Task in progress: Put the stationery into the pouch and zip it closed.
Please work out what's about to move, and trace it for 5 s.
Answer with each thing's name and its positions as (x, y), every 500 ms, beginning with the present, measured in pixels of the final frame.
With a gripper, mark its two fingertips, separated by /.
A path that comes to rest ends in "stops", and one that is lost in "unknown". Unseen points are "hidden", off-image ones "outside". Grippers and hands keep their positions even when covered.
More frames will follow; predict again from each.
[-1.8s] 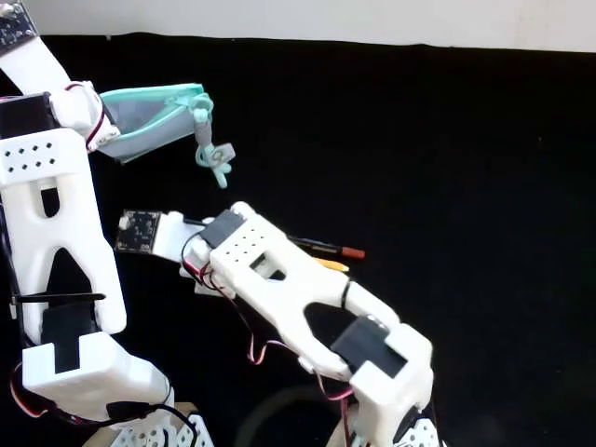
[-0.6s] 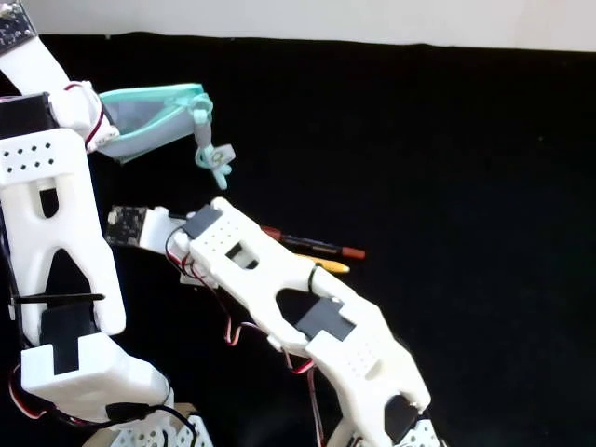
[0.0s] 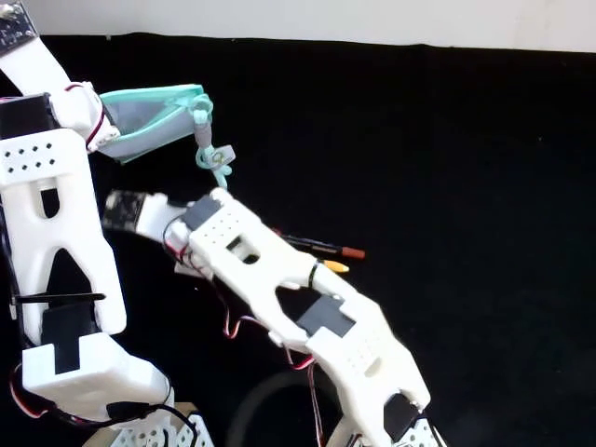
white pen: (241, 267) (242, 255) hidden hidden (260, 233) (226, 173) (185, 107) (148, 67) (138, 55) (125, 69) (129, 77)
right gripper: (218, 265)/(222, 257) (216, 249)/(222, 240) (230, 241)/(236, 233) (240, 232)/(247, 225) (234, 207)/(243, 201) (193, 133)/(207, 125) (149, 68)/(173, 58) (105, 14)/(132, 9) (89, 0)/(119, 0) (88, 28)/(110, 21) (94, 43)/(117, 37)

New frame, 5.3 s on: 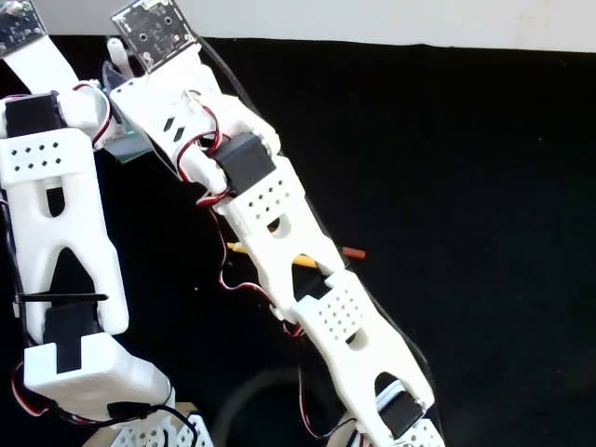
translucent mint zipper pouch: (156, 123) (155, 122) (153, 119) (154, 119) (161, 121) (180, 122) (195, 131) stops
white pen: (136, 93) (143, 118) (139, 127) (142, 127) (147, 131) (170, 132) (194, 142) stops
left gripper: (117, 126)/(123, 119) (116, 126)/(122, 119) (113, 126)/(118, 119) (114, 126)/(119, 119) (120, 125)/(125, 118) (136, 121)/(141, 114) (149, 124)/(155, 118) (148, 122)/(154, 115) stops
right gripper: (107, 62)/(128, 59) (129, 98)/(148, 94) (133, 88)/(165, 81) (156, 100)/(188, 91) (251, 104)/(282, 97) (292, 100)/(321, 96) (298, 110)/(327, 106) (302, 134)/(327, 127) (304, 150)/(326, 140) (303, 191)/(321, 176) (300, 237)/(314, 218)

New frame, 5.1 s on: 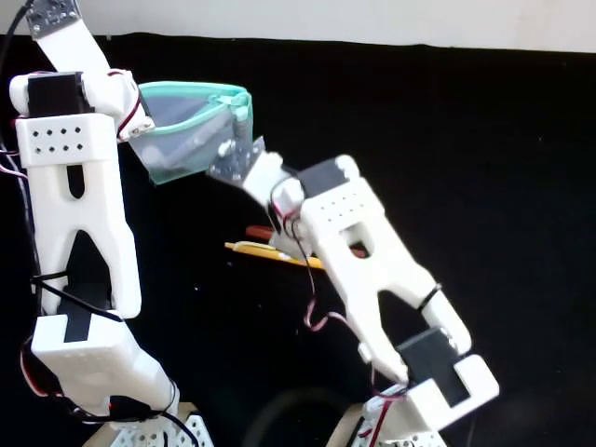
yellow pen: (287, 257) (287, 257) hidden hidden hidden (296, 250) (302, 249) (295, 232) (267, 184) (239, 121) (215, 60)
right gripper: (300, 247)/(313, 226) (290, 262)/(299, 237) (280, 265)/(287, 243) (278, 259)/(282, 245) (280, 255)/(283, 245) (283, 254)/(286, 244) (282, 248)/(285, 239) (268, 222)/(274, 213) (240, 163)/(253, 154) (210, 85)/(233, 76) (187, 17)/(219, 10)

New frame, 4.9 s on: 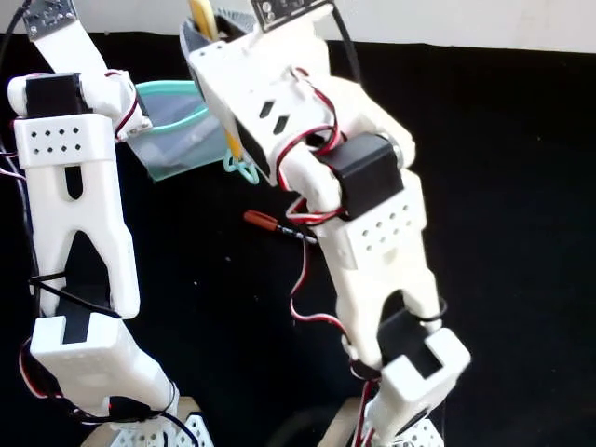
yellow pen: (217, 71) (206, 28) (199, 32) (201, 61) (155, 101) (164, 114) (176, 129) (189, 144) stops
right gripper: (186, 22)/(218, 14) (188, 0)/(219, 0) (187, 0)/(213, 0) (191, 0)/(218, 0) (137, 65)/(166, 61) (154, 88)/(187, 79) (211, 67)/(248, 60) (269, 46)/(309, 40) (276, 81)/(313, 72) (285, 125)/(316, 113) (297, 182)/(319, 166)

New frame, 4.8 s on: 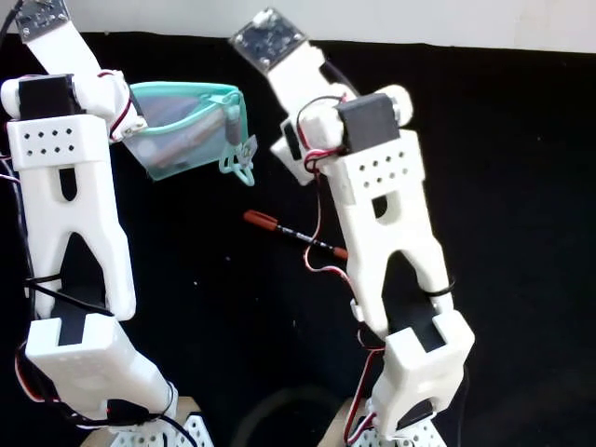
translucent mint zipper pouch: (185, 128) (185, 128) (185, 128) (185, 127) (183, 125) (174, 123) stops
white pen: (188, 141) (188, 141) (188, 141) (188, 140) (186, 138) (180, 135) stops
yellow pen: (189, 144) (189, 144) (189, 144) (189, 144) (187, 141) (182, 138) stops
left gripper: (138, 121)/(143, 115) (138, 121)/(143, 115) (138, 121)/(143, 114) (138, 119)/(143, 113) (135, 116)/(141, 109) (125, 114)/(130, 107) stops
right gripper: (294, 170)/(319, 155) (300, 200)/(321, 183) (306, 226)/(322, 207) (309, 234)/(324, 213) (317, 232)/(330, 212) (308, 245)/(320, 224) (298, 241)/(307, 225) (298, 237)/(310, 220) (292, 238)/(302, 225) (285, 240)/(293, 231) (285, 233)/(293, 225)

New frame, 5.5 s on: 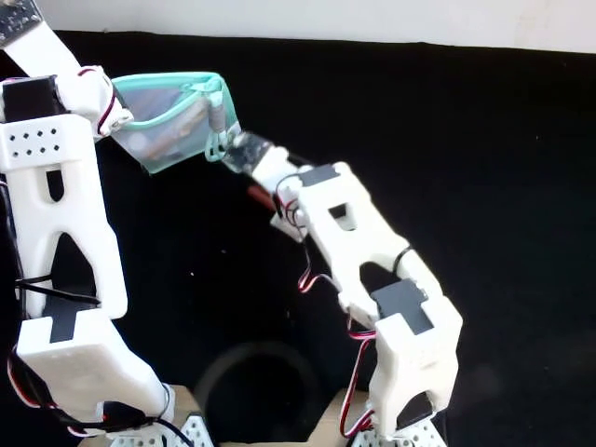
black marker with brown caps: (296, 227) (305, 194) (304, 148) (285, 94) (262, 53) (239, 23) (220, 5) (186, 14) (162, 42) (150, 50) (138, 58)
right gripper: (287, 224)/(294, 217) (296, 189)/(304, 183) (294, 140)/(303, 134) (272, 79)/(285, 74) (248, 37)/(267, 33) (222, 6)/(249, 5) (212, 0)/(239, 0) (180, 0)/(201, 0) (150, 22)/(171, 20) (135, 33)/(157, 29) (120, 43)/(142, 37)

